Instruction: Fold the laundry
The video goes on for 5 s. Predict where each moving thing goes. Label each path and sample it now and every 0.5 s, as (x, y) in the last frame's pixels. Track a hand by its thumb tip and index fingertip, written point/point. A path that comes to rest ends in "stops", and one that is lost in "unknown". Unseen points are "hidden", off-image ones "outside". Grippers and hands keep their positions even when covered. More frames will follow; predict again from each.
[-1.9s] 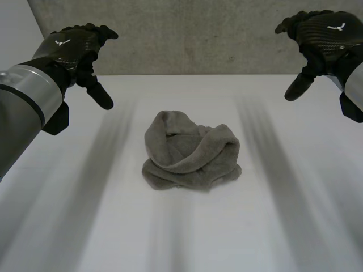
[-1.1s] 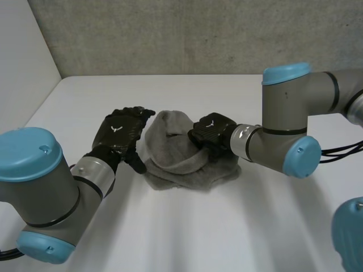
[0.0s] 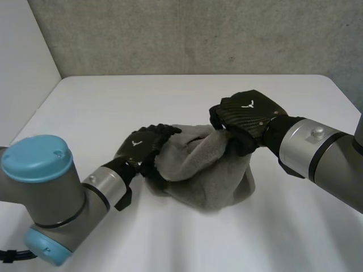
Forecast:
gray towel: (202, 167) (210, 166) (216, 164) (212, 169) (192, 58) (197, 152) (192, 155) stops
left hand: (164, 185)/(180, 131) (170, 189)/(185, 142) (138, 137)/(147, 115) (133, 134)/(140, 118) (98, 36)/(106, 31) (113, 168)/(121, 152) (102, 166)/(116, 134) (106, 178)/(126, 130) (108, 184)/(130, 128) stops
right hand: (236, 150)/(216, 126) (248, 146)/(227, 121) (265, 137)/(242, 112) (258, 129)/(242, 111) (280, 46)/(263, 34) (250, 186)/(227, 160) (258, 159)/(225, 116) (254, 165)/(223, 138) (253, 164)/(226, 147) (258, 165)/(233, 149) (271, 175)/(245, 154)

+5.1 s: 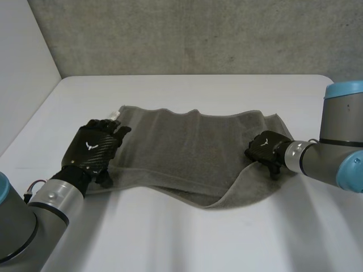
gray towel: (192, 155) (195, 154) (199, 149) (203, 148) (204, 148) (205, 147) (206, 144) (207, 141) (205, 158) (202, 167) (200, 154)
left hand: (109, 185)/(130, 129) (109, 185)/(130, 129) (109, 196)/(131, 147) (112, 210)/(133, 167) (113, 202)/(133, 164) (108, 186)/(127, 154) (98, 169)/(114, 146) (88, 153)/(101, 139) (76, 161)/(87, 149) (76, 159)/(86, 146) (95, 133)/(102, 120)
right hand: (274, 177)/(248, 155) (281, 158)/(263, 142) (321, 163)/(307, 147) (332, 167)/(319, 152) (329, 170)/(314, 155) (331, 169)/(316, 153) (338, 159)/(324, 144) (345, 150)/(331, 134) (345, 169)/(331, 157) (335, 170)/(321, 159) (312, 133)/(300, 118)

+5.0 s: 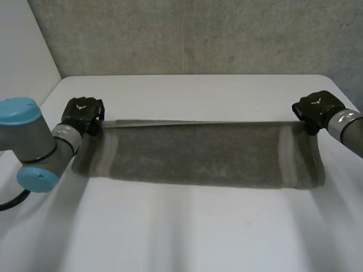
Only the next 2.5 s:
gray towel: (200, 154) (199, 157) (199, 158) (224, 161) (242, 166) (218, 166)
left hand: (95, 132)/(102, 120) (100, 150)/(110, 108) (99, 165)/(110, 112) (99, 169)/(110, 115) (103, 170)/(116, 115) (109, 172)/(124, 117)
right hand: (311, 133)/(300, 118) (315, 152)/(295, 115) (313, 181)/(299, 157) (333, 156)/(321, 141) (277, 137)/(265, 122) (165, 188)/(153, 171)

